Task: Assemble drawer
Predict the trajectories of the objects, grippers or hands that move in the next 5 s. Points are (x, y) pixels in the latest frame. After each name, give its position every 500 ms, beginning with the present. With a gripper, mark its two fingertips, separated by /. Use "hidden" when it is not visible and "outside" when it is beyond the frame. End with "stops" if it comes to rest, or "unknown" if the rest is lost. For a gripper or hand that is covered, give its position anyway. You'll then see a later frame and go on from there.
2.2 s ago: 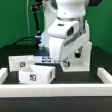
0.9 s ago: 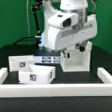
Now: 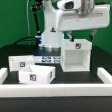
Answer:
white drawer housing: (76, 55) (76, 55) (76, 55) (76, 55) (76, 55) (76, 55) (76, 56) (75, 59) (77, 63) (81, 66) (81, 65)
gripper: (75, 40)/(90, 38) (75, 40)/(91, 38) (81, 37)/(96, 36) (81, 44)/(95, 43) (81, 45)/(92, 44) (86, 44)/(87, 44) (86, 45)/(87, 44) (86, 47)/(87, 47) (90, 51)/(91, 51) (94, 54)/(95, 54) (95, 53)/(96, 53)

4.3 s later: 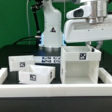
white drawer housing: (80, 67) (81, 66) (81, 65) (82, 64) (86, 65) (90, 65) (93, 66) (95, 67) stops
gripper: (94, 54)/(95, 54) (95, 54)/(96, 54) (98, 54)/(99, 54) (97, 54)/(98, 54) (95, 54)/(96, 54) (99, 57)/(99, 57) (101, 59)/(102, 59) (103, 60)/(104, 61) (101, 58)/(108, 61) (88, 42)/(102, 40) (79, 42)/(96, 41)

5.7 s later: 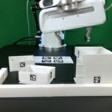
white drawer with knob: (37, 75) (37, 75) (37, 75) (37, 75) (37, 75) (37, 75) (36, 74) (33, 74) (32, 73) (27, 71) (31, 73)
gripper: (65, 44)/(85, 41) (42, 52)/(61, 50) (40, 54)/(59, 52) (38, 64)/(55, 64) (37, 66)/(55, 67) (38, 74)/(55, 75) (40, 76)/(57, 77) (47, 76)/(49, 76) (47, 76)/(48, 76) (42, 72)/(43, 72) (42, 73)/(43, 73)

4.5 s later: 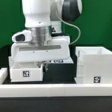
white drawer with knob: (27, 71) (31, 73) (35, 74) (40, 75) (44, 75) (51, 76) (57, 77) (61, 77) (65, 78) (66, 78) (67, 78)
gripper: (42, 72)/(43, 72) (42, 73)/(43, 73) (43, 72)/(44, 72) (42, 73)/(43, 72) (42, 73)/(42, 72) (44, 73)/(44, 73) (46, 74)/(46, 74) (53, 75)/(52, 75) (57, 76)/(57, 76) (58, 76)/(58, 76) (61, 77)/(61, 76)

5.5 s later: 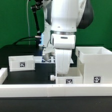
white drawer with knob: (68, 78) (69, 78) (69, 78) (71, 78) stops
gripper: (61, 77)/(60, 76) (60, 77)/(60, 76) (60, 77)/(60, 76) (63, 77)/(63, 76) (63, 77)/(62, 76) (63, 73)/(62, 67) (52, 68)/(53, 62) (41, 73)/(42, 67) (34, 78)/(35, 71) (47, 82)/(47, 75) (53, 84)/(52, 76)

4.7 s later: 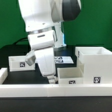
white drawer with knob: (71, 78) (71, 78) (77, 78) (89, 78) (91, 78) stops
gripper: (53, 83)/(52, 76) (53, 84)/(52, 76) (61, 84)/(58, 76) (77, 85)/(73, 77) (75, 85)/(72, 76) (56, 78)/(56, 71) (48, 65)/(50, 61) (47, 66)/(51, 61) (38, 62)/(50, 58) (37, 61)/(52, 59) (33, 55)/(48, 54)

